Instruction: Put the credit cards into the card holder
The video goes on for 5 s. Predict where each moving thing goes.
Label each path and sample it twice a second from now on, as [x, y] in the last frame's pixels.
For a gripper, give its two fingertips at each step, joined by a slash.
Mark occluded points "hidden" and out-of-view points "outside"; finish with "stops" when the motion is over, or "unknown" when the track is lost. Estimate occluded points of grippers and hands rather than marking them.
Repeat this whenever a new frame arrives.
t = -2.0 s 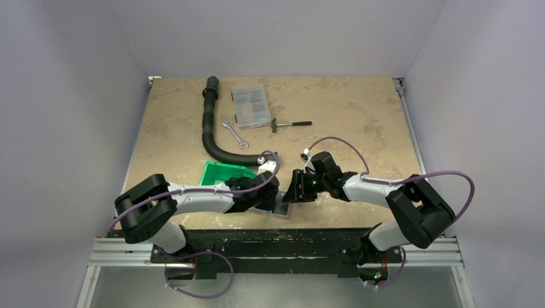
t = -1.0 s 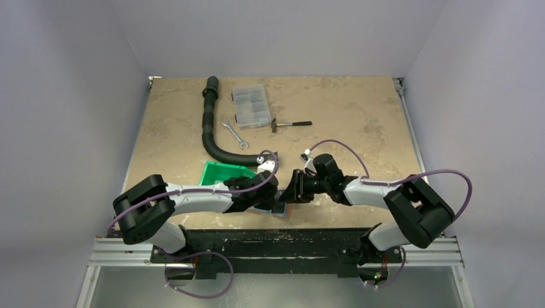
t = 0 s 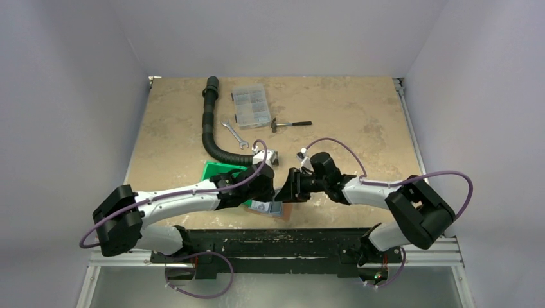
brown card holder with blue sleeves: [269, 203] [269, 203] [269, 203] [269, 203] [270, 202] [275, 200] [280, 197] [283, 195] stops
robot's left gripper: [272, 192]/[274, 192] [257, 182]/[260, 182] [255, 183]/[258, 183] [260, 184]/[263, 184] [268, 197]/[269, 197] [259, 197]/[260, 197] [272, 195]/[273, 195] [262, 183]/[271, 183] [215, 170]/[236, 166] [221, 183]/[243, 182] [222, 186]/[245, 184]
robot's right gripper: [275, 199]/[281, 200] [268, 199]/[275, 200] [263, 199]/[271, 200] [263, 198]/[275, 200] [274, 204]/[282, 205] [281, 205]/[284, 205] [295, 199]/[295, 199] [299, 189]/[309, 189] [286, 176]/[299, 173] [277, 178]/[290, 173] [278, 181]/[290, 177]

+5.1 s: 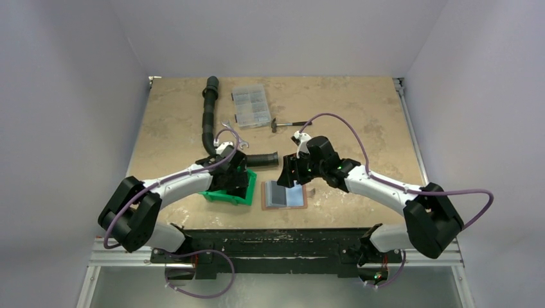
black credit card: [238, 187] [238, 186] [238, 184] [238, 183] [234, 179] [229, 171] [228, 161] [234, 157] [238, 154] [239, 156] [236, 162]
robot's left gripper: [222, 186]/[243, 183] [227, 183]/[235, 182] [232, 177]/[235, 177] [231, 178]/[233, 177] [231, 171]/[233, 171] [226, 165]/[228, 165] [226, 157]/[227, 156] [232, 153]/[234, 153] [235, 150]/[237, 150] [236, 149]/[237, 149] [232, 160]/[234, 159]
robot's right gripper: [278, 181]/[290, 177] [279, 182]/[291, 177] [279, 182]/[291, 178] [278, 185]/[290, 181] [267, 178]/[279, 174] [249, 176]/[258, 176] [240, 169]/[244, 172] [239, 167]/[240, 169] [243, 168]/[242, 168] [243, 167]/[243, 167] [241, 174]/[241, 174]

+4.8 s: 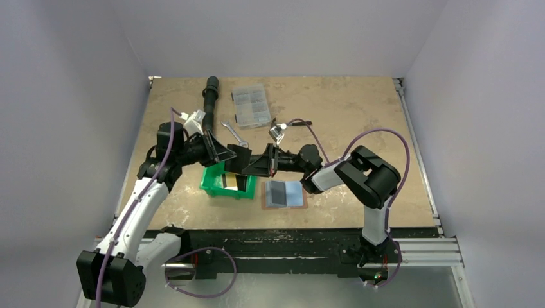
black credit card: [238, 159] [235, 165] [234, 169] [231, 169] [227, 170] [216, 170] [214, 166] [216, 160] [232, 162] [246, 159] [258, 156]
robot's left gripper: [234, 155]/[235, 154] [230, 163]/[232, 162] [226, 169]/[232, 166] [224, 170]/[229, 167] [220, 170]/[223, 168] [210, 166]/[211, 165] [205, 152]/[206, 151] [212, 154]/[213, 154] [231, 158]/[232, 157] [246, 155]/[246, 155] [247, 153]/[247, 153]
robot's right gripper: [242, 171]/[242, 171] [241, 176]/[241, 176] [240, 177]/[241, 177] [241, 177]/[241, 177] [241, 176]/[241, 176] [241, 178]/[241, 178] [233, 176]/[233, 176] [235, 181]/[244, 180] [262, 167]/[270, 164] [264, 167]/[262, 165] [261, 162]/[260, 162]

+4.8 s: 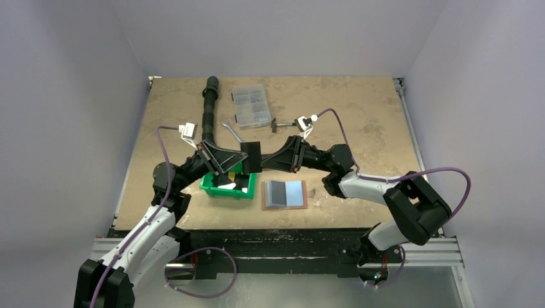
black credit card: [250, 157] [274, 153] [297, 152] [300, 189] [297, 192] [294, 195] [292, 195] [291, 195] [291, 194] [288, 191] [286, 191]
robot's left gripper: [246, 153]/[247, 153] [249, 153]/[249, 153] [240, 174]/[251, 170] [275, 193]/[277, 193] [274, 190]/[275, 190] [272, 188]/[273, 188] [271, 188]/[272, 188] [270, 189]/[271, 189] [270, 189]/[270, 189] stops
robot's right gripper: [262, 162]/[261, 162] [261, 162]/[261, 162] [303, 156]/[303, 157] [306, 192]/[306, 192] [304, 198]/[304, 198] [301, 197]/[301, 197] [299, 200]/[300, 200] [298, 198]/[298, 198] [296, 196]/[296, 196] [293, 191]/[293, 191] [288, 194]/[288, 194]

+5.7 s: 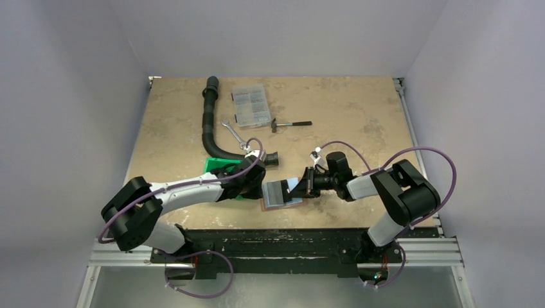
brown card holder with blue sleeves: [283, 193] [284, 194] [286, 195] [289, 196] [295, 196] [295, 196] [295, 197] stops
robot's left gripper: [260, 193]/[261, 194] [262, 197]/[263, 197] [265, 197]/[266, 197] [268, 197]/[269, 197] [272, 200]/[273, 200] [273, 200]/[274, 201] [274, 201]/[275, 201] [272, 201]/[273, 202] [273, 197]/[276, 197] [265, 197]/[277, 199] [264, 198]/[276, 199]
robot's right gripper: [289, 195]/[289, 195] [283, 196]/[283, 196] [283, 198]/[283, 198] [284, 196]/[288, 197] [287, 198]/[293, 198] [282, 199]/[290, 199] [282, 200]/[289, 201] [283, 194]/[298, 192] [309, 178]/[324, 180] [299, 179]/[319, 178] [287, 191]/[293, 189]

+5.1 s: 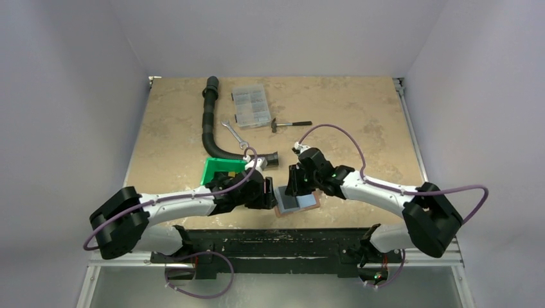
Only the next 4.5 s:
robot's left gripper: [264, 201]/[277, 202] [272, 201]/[287, 202] [278, 199]/[293, 199] [278, 189]/[293, 189] [266, 191]/[280, 191] [250, 190]/[266, 190] [242, 191]/[258, 189] [239, 191]/[256, 189] [247, 199]/[262, 197] [261, 195]/[276, 190]
robot's right gripper: [286, 192]/[290, 191] [289, 195]/[291, 195] [286, 195]/[288, 195] [284, 197]/[291, 198] [288, 195]/[298, 194] [278, 198]/[299, 191] [271, 204]/[293, 194] [277, 199]/[289, 194] stops

